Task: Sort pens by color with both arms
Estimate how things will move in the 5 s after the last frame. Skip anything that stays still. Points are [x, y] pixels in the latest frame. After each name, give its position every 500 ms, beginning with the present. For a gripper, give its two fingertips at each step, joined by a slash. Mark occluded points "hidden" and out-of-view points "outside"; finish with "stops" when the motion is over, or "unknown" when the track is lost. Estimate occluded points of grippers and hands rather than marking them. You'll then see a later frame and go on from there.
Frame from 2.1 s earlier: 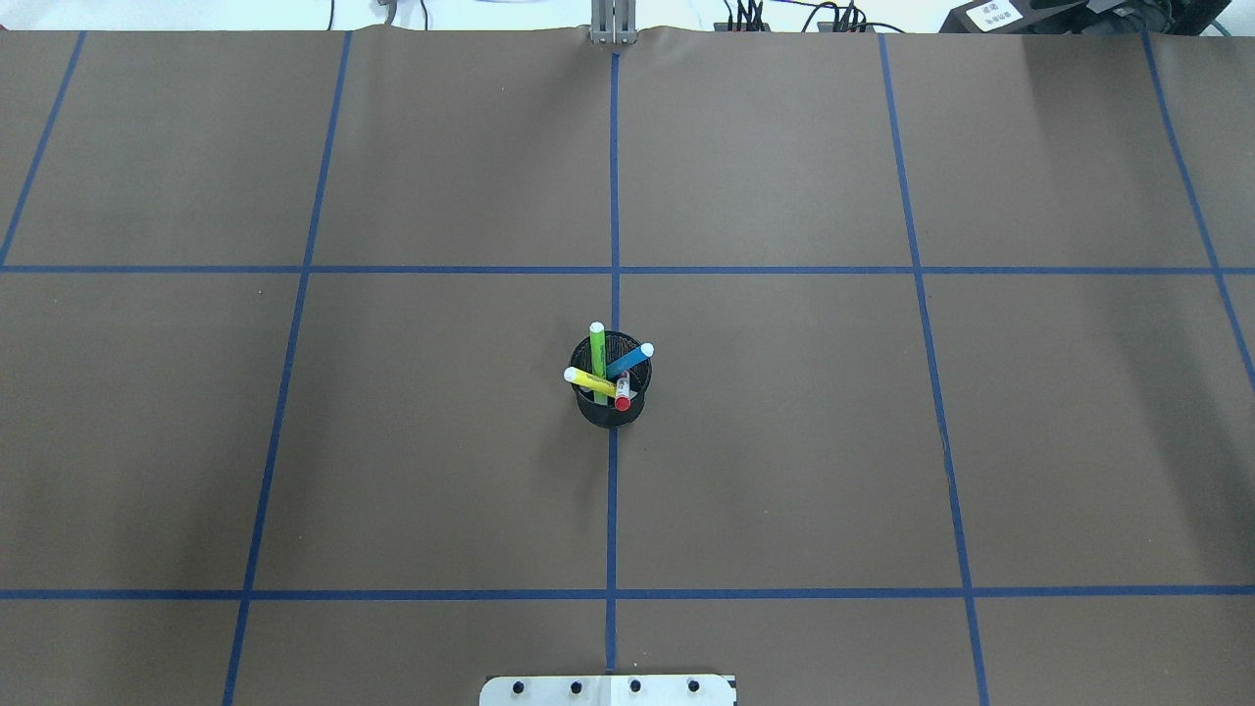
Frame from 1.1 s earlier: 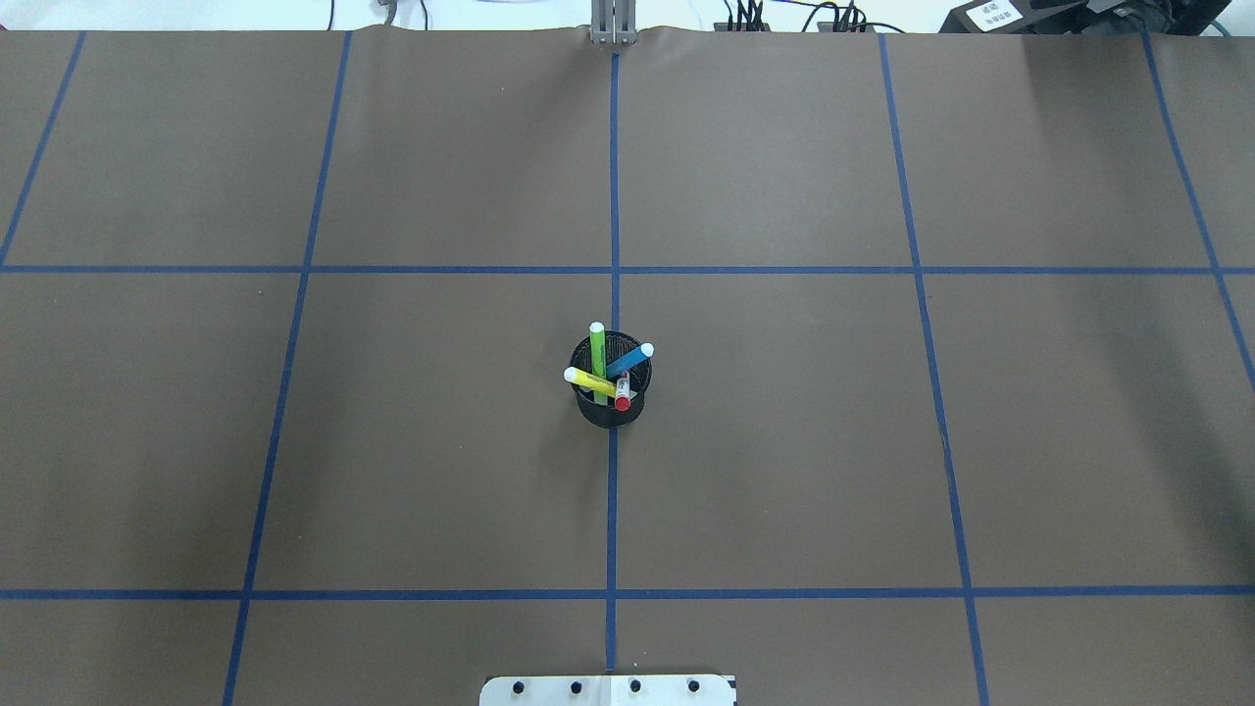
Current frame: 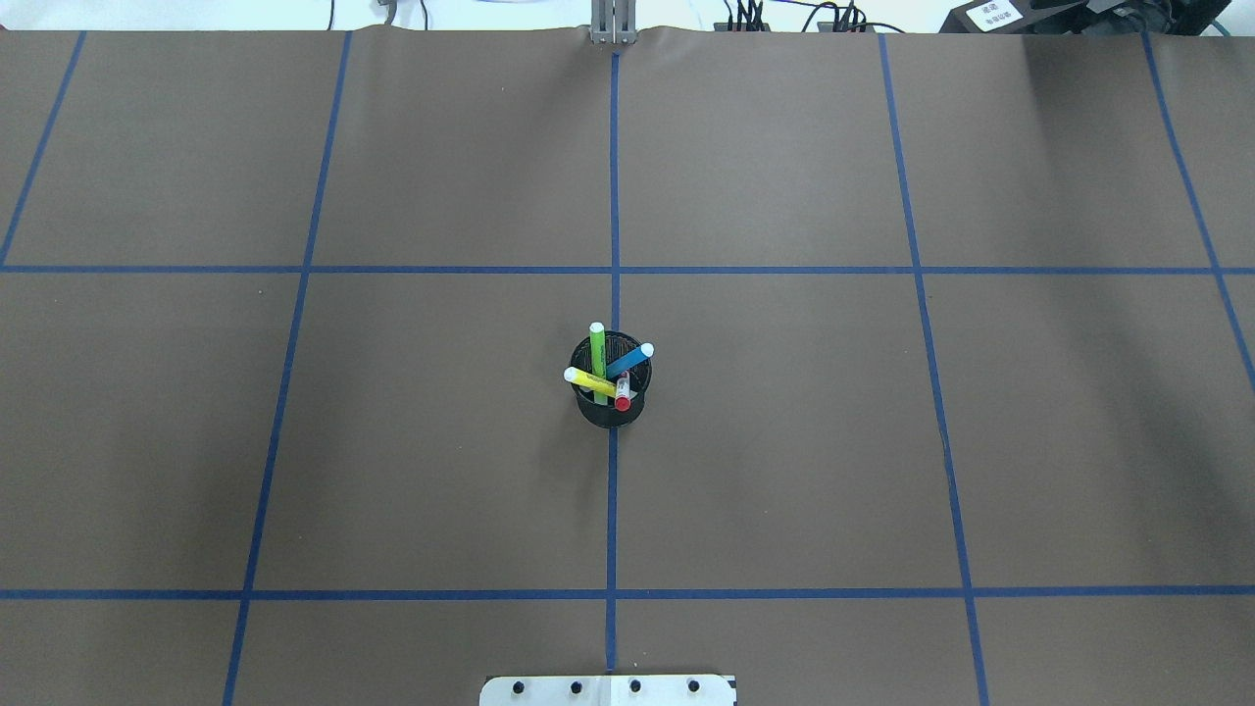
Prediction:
robot's left gripper: outside outside outside outside/[28, 143] [14, 131]/[81, 146] stops
robot's right gripper: outside [1158, 150]/[1224, 112] [962, 145]/[1019, 102] [816, 167]/[879, 138] [722, 224]/[788, 201] [655, 292]/[728, 269] [592, 329]/[661, 306] [611, 348]/[662, 326] [629, 355]/[671, 336] [628, 366]/[660, 351] [632, 369]/[660, 355]

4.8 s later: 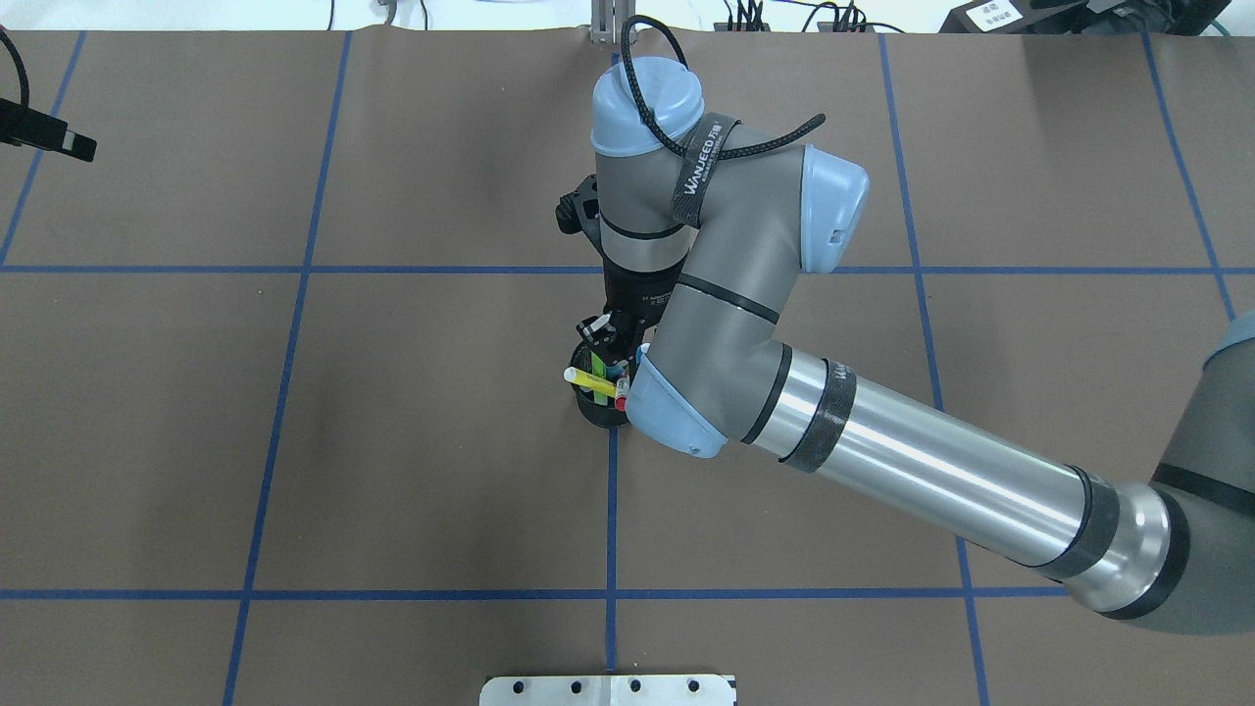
blue pen: [622, 367] [622, 367] [618, 365] [616, 361] [617, 319] [677, 214] [730, 124] hidden [765, 186] [774, 197] [769, 207]
robot's left gripper: [23, 135]/[89, 150] [22, 136]/[88, 151] [22, 136]/[89, 151] [22, 137]/[88, 152] [23, 137]/[89, 151] [23, 137]/[89, 151] [22, 138]/[89, 152] [32, 145]/[98, 159] [39, 151]/[104, 166] stops
robot's right gripper: [630, 369]/[660, 354] [631, 365]/[655, 353] [626, 360]/[644, 351] [619, 357]/[633, 349] [622, 326]/[637, 319] [671, 216]/[688, 210] [734, 118]/[752, 115] [735, 136]/[751, 135] [751, 191]/[766, 191] [774, 219]/[787, 219] [774, 223]/[790, 223]

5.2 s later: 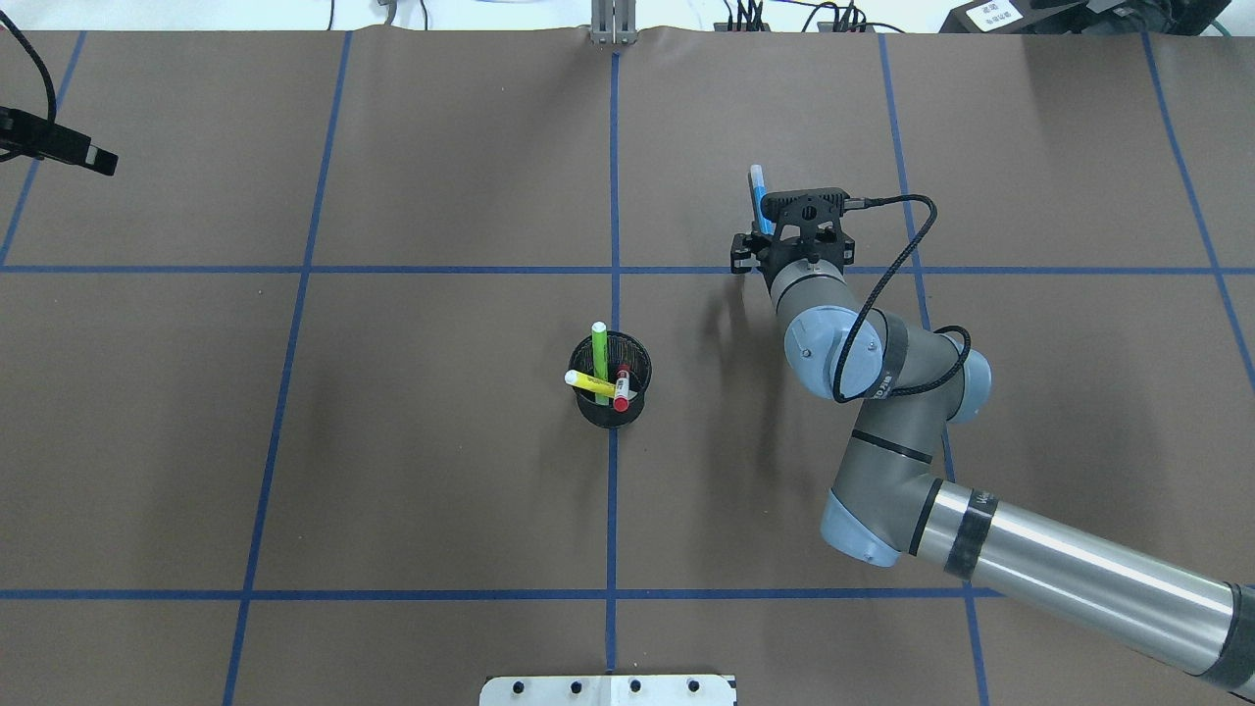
robot's left gripper: [46, 149]/[110, 165] [60, 136]/[125, 148] [144, 131]/[213, 134] [252, 141]/[330, 141] [389, 206]/[476, 203] [536, 283]/[623, 280] [588, 353]/[661, 355] [606, 397]/[664, 400] [608, 409]/[659, 412] [606, 412]/[651, 414] [606, 414]/[640, 416]
robot's right gripper: [759, 225]/[799, 221] [743, 219]/[810, 211] [781, 182]/[851, 171] [861, 128]/[934, 109] [920, 100]/[993, 76] [938, 104]/[1010, 79] [949, 115]/[1020, 89] stops

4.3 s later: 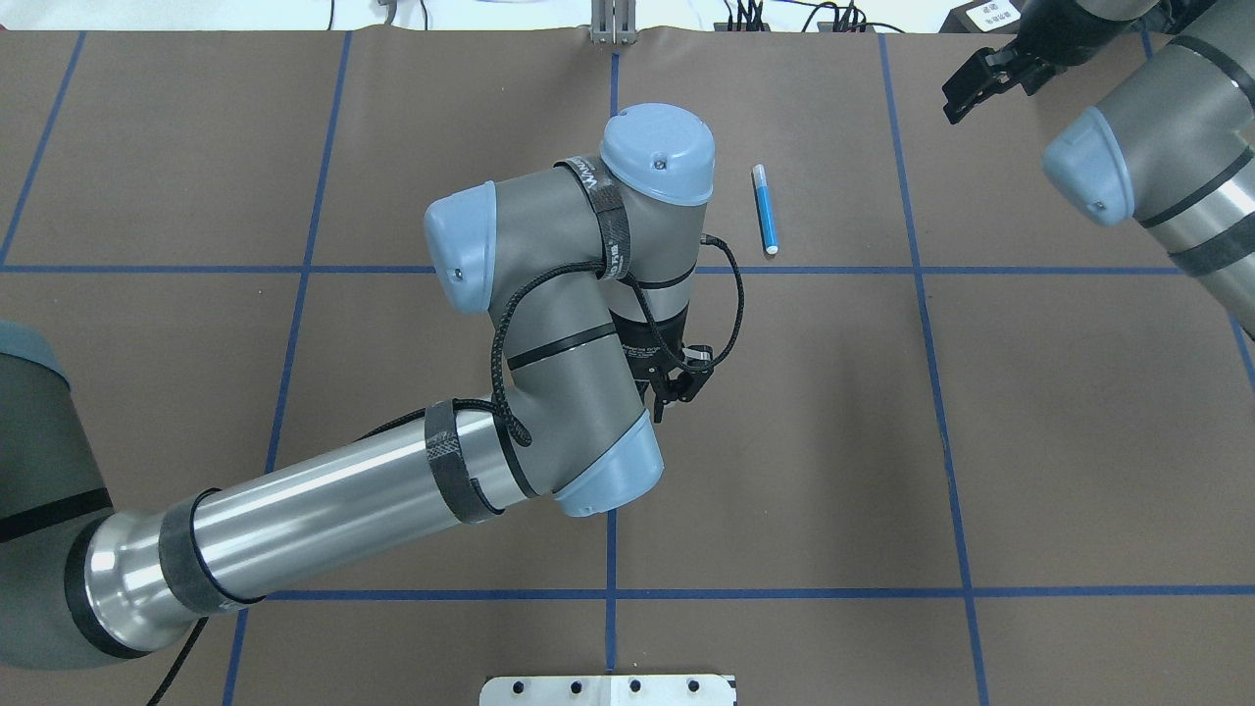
white pen with red cap: hidden hidden hidden [637, 380] [643, 339] [650, 298] hidden hidden hidden hidden hidden
robot's left gripper: [607, 410]/[655, 413] [603, 413]/[644, 416] [618, 415]/[635, 416] [626, 409]/[641, 410] [629, 393]/[646, 393] [639, 325]/[657, 324] [669, 249]/[685, 248] [672, 194]/[685, 193] [677, 174]/[689, 174] [682, 205]/[693, 204] [689, 218]/[705, 218]

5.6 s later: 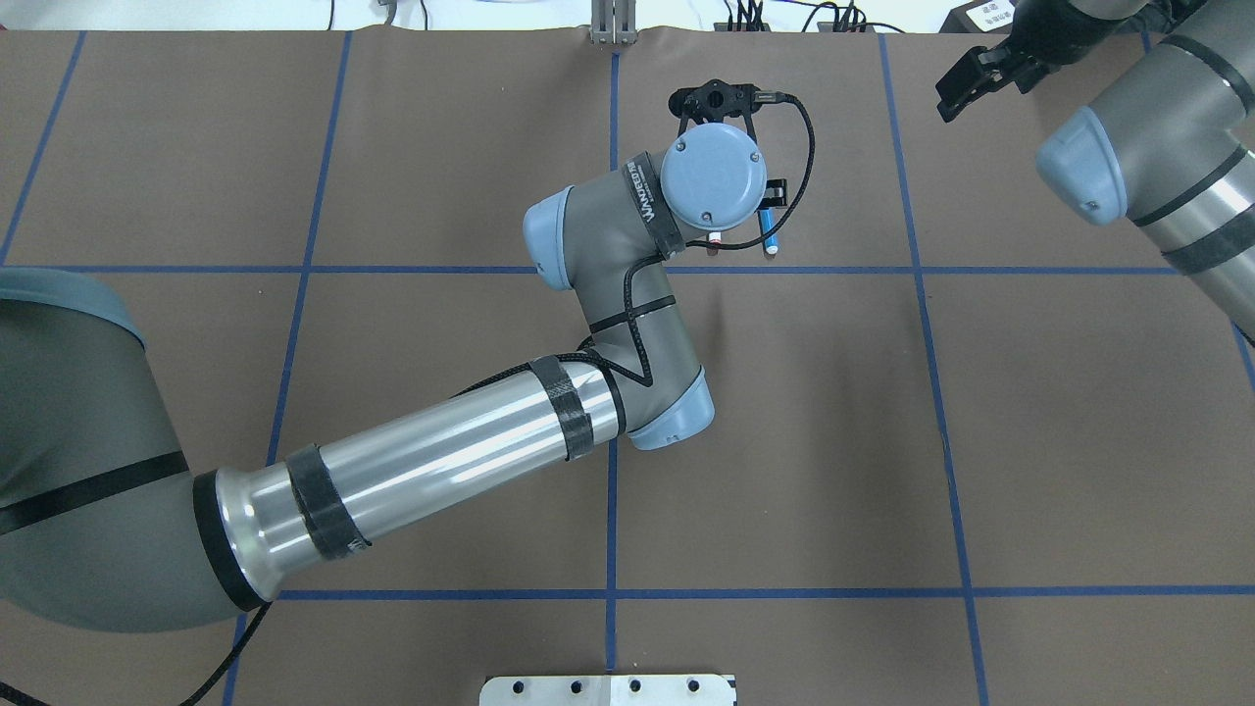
robot's left gripper: [681, 201]/[753, 199] [657, 197]/[738, 192] [482, 203]/[570, 212] [303, 166]/[392, 193] [143, 134]/[232, 167] [109, 128]/[200, 163] stops
robot's right gripper: [945, 114]/[1016, 87] [934, 110]/[1006, 85] [829, 127]/[907, 115] [679, 174]/[765, 168] [550, 220]/[635, 214] [522, 298]/[602, 284] [555, 322]/[607, 310] [583, 315]/[614, 308] [588, 320]/[628, 310] [584, 331]/[622, 321] [590, 338]/[620, 330]

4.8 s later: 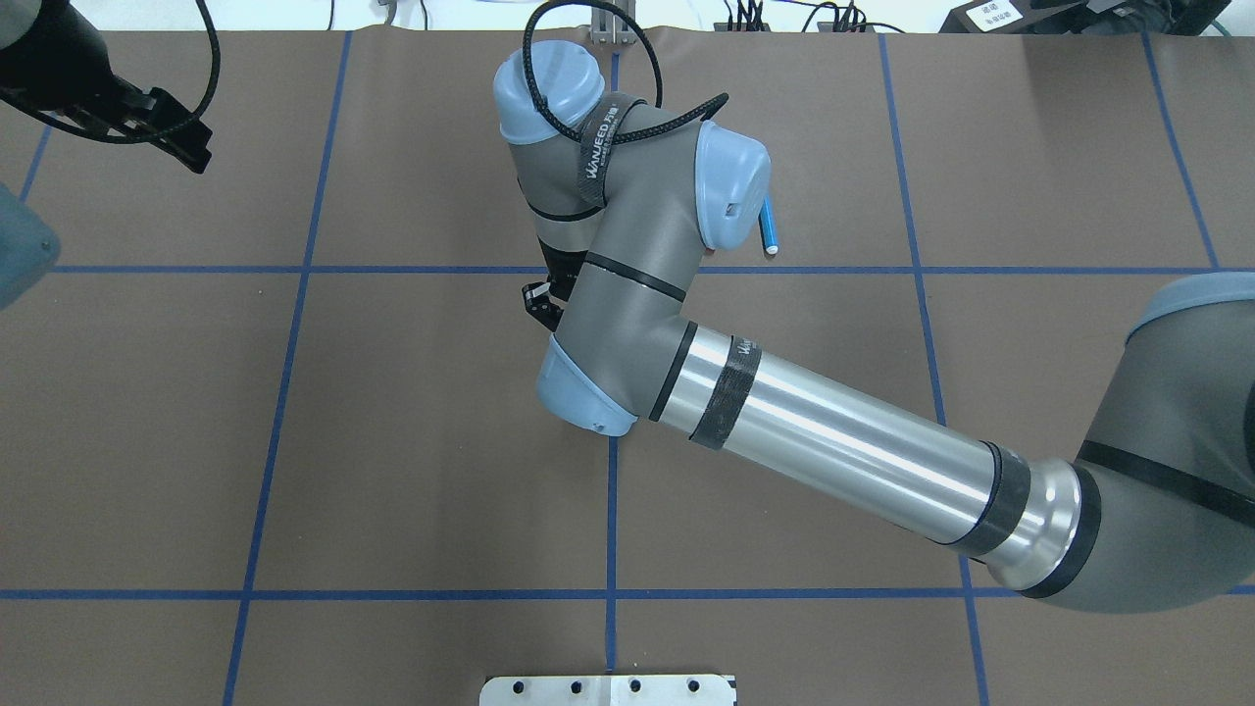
green pen: hidden hidden hidden hidden hidden [627, 157] hidden hidden hidden [643, 263] hidden
robot's left gripper: [108, 129]/[200, 162] [109, 129]/[201, 163] [109, 130]/[201, 163] [111, 133]/[202, 166] [116, 138]/[207, 169] [119, 140]/[210, 169] [127, 147]/[217, 175] stops
robot's right gripper: [588, 338]/[623, 329] [593, 335]/[607, 331] [578, 321]/[593, 317] [586, 265]/[603, 261] [609, 180]/[626, 176] [622, 136]/[638, 135] [626, 133]/[640, 134] [658, 123]/[672, 124] [653, 139]/[667, 140] [638, 156]/[667, 159] [619, 149]/[655, 153]

